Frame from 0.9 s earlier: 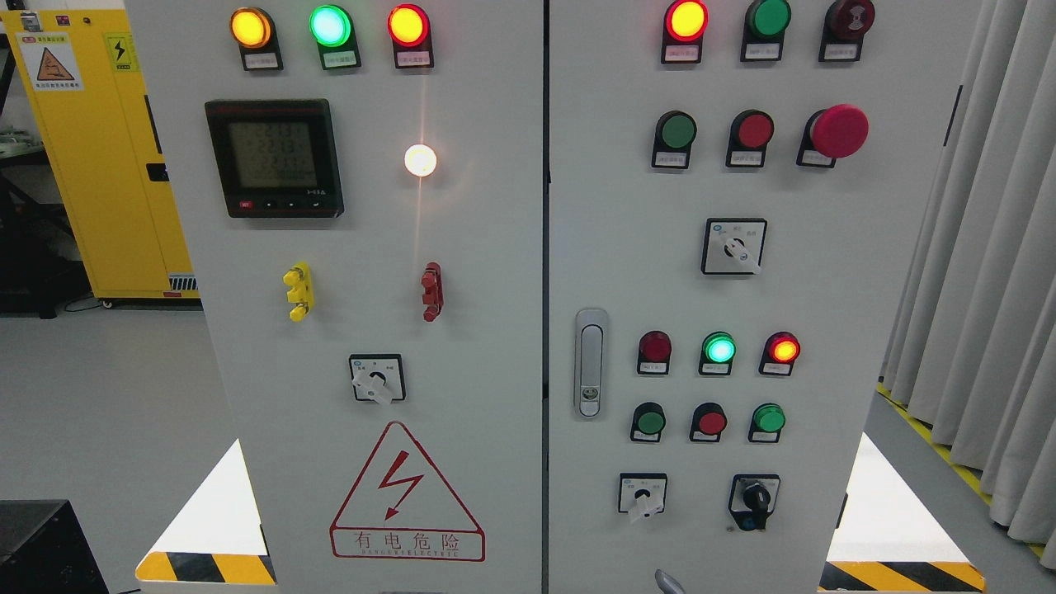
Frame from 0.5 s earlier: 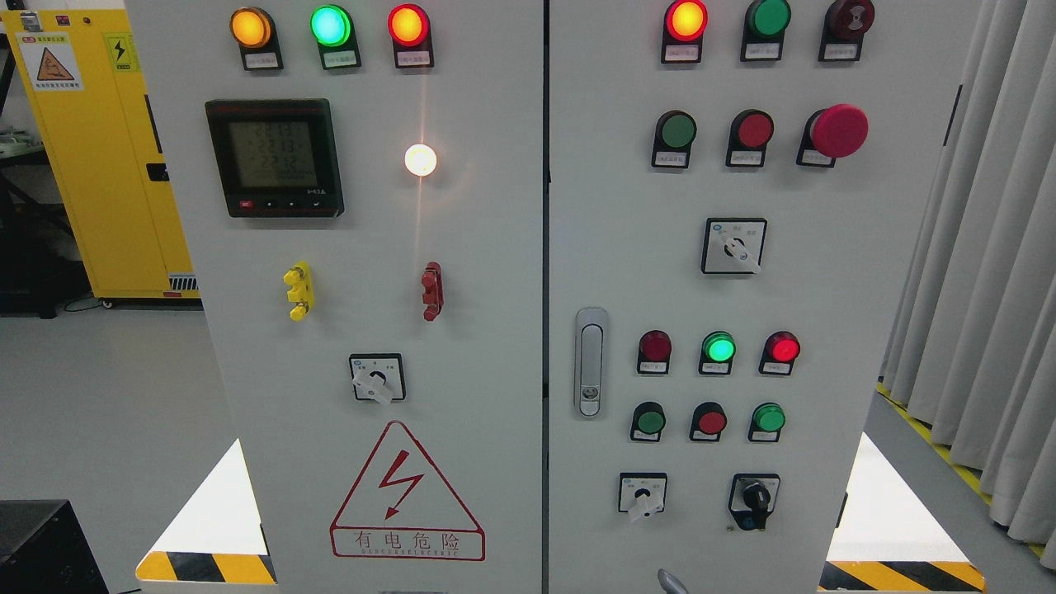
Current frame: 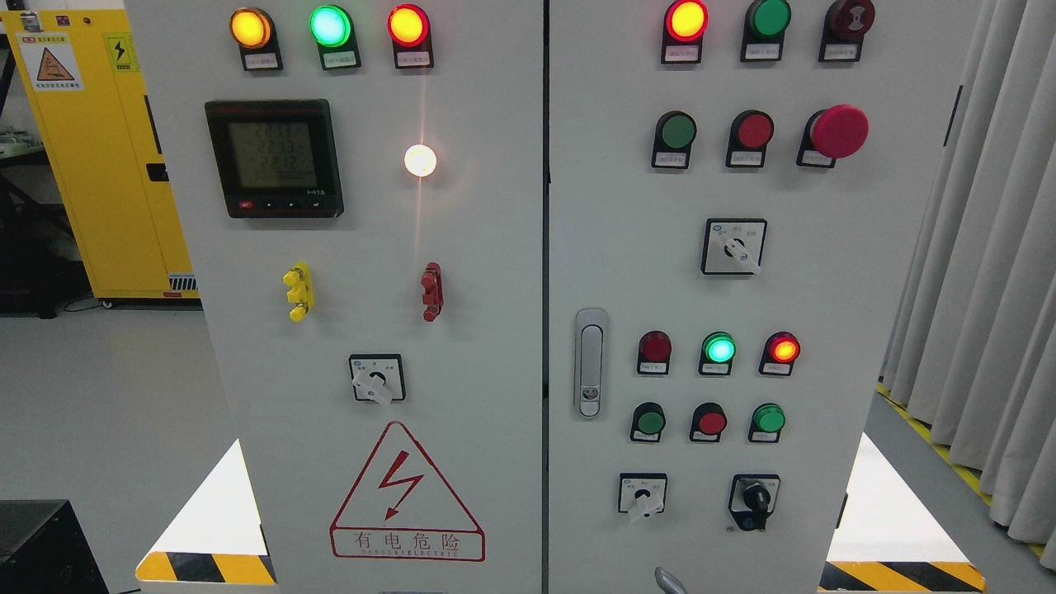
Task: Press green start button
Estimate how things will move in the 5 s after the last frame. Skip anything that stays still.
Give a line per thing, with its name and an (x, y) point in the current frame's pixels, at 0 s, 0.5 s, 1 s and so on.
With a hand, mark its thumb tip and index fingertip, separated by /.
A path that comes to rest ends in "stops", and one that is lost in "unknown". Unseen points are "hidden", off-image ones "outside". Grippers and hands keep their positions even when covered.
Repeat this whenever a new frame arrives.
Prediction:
gray robot hand: (655, 592)/(658, 571) (650, 592)/(652, 555) (660, 585)/(665, 511) (674, 543)/(680, 454) (676, 519)/(679, 432) (664, 513)/(665, 428) (655, 511)/(650, 427) stops

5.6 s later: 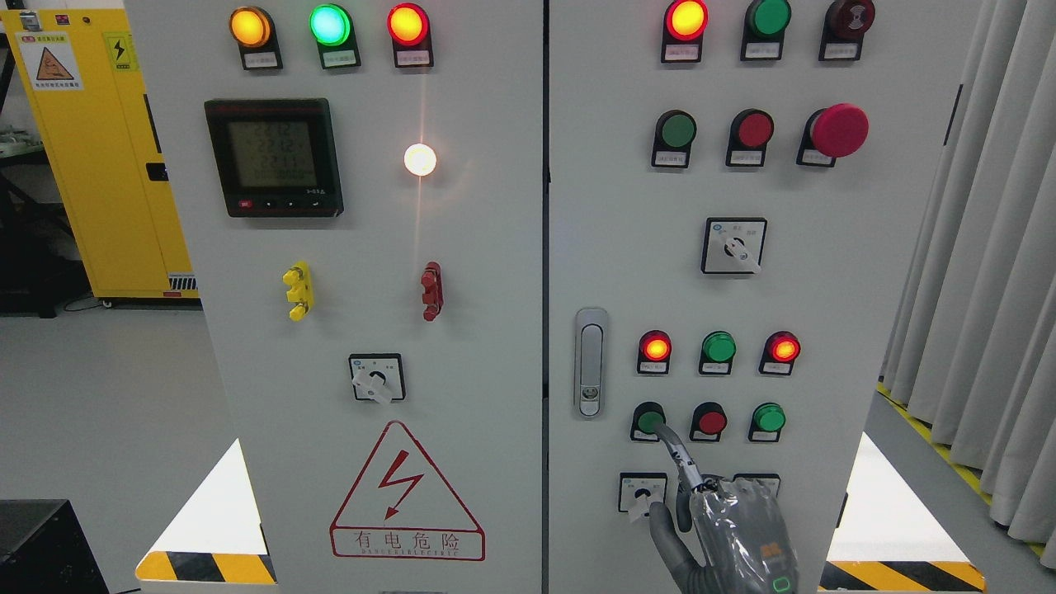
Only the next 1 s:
gray robot hand: (657, 507)/(658, 427) (649, 531)/(658, 447) (648, 577)/(671, 493)

